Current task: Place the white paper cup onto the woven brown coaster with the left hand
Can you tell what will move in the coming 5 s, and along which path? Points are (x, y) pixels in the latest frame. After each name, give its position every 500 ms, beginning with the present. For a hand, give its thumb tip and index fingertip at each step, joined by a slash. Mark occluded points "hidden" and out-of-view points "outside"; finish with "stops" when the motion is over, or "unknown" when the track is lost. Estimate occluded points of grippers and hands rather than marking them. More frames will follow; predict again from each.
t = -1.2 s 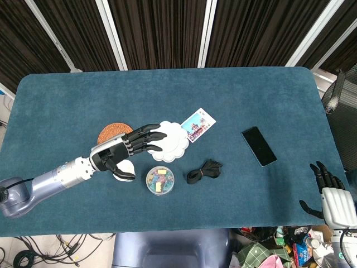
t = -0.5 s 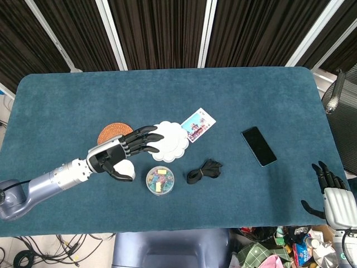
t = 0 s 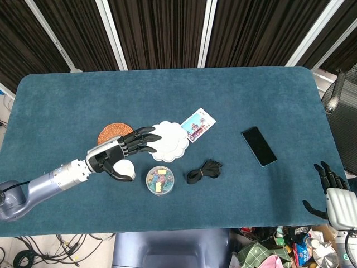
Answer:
white paper cup: (124, 171) (124, 171) (124, 171) (124, 171) (124, 171) (124, 171) (124, 172) (121, 169) (114, 150) (110, 138) (110, 136)
left robot hand: (132, 180)/(156, 151) (122, 175)/(134, 133) (93, 179)/(100, 140) (95, 187)/(103, 153) (107, 186)/(114, 154) (116, 187)/(125, 156) (120, 186)/(129, 159) (119, 181)/(127, 157) (114, 161)/(118, 139) (111, 148)/(112, 127) (112, 145)/(113, 125)

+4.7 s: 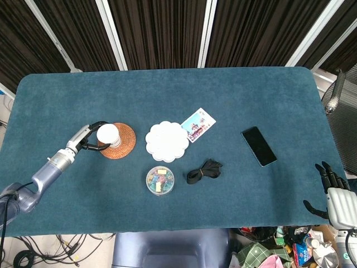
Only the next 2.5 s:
left robot hand: (110, 145)/(110, 125) (113, 146)/(114, 125) (111, 154)/(111, 124) (93, 155)/(95, 120) (58, 172)/(53, 132) (35, 189)/(23, 146)

